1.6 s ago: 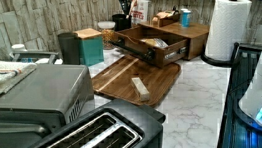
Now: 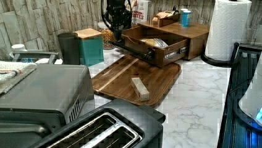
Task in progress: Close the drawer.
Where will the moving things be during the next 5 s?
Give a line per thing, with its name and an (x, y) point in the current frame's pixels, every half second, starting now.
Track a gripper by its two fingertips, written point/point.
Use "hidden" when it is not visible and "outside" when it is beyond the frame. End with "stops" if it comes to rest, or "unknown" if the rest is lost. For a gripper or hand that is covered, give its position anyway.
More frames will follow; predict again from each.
wooden drawer with black handle: (150, 45) (150, 45) (150, 45) (150, 44) (151, 44) (152, 44) (156, 42) (163, 40) (170, 37) stops
black robot gripper: (117, 40)/(119, 41) (118, 51)/(120, 51) (117, 55)/(119, 55) (115, 53)/(117, 53) (119, 50)/(121, 51) (122, 48)/(124, 48) (127, 46)/(129, 47) (135, 43)/(137, 44) (143, 40)/(145, 41) (146, 40)/(148, 40) (147, 39)/(149, 40)

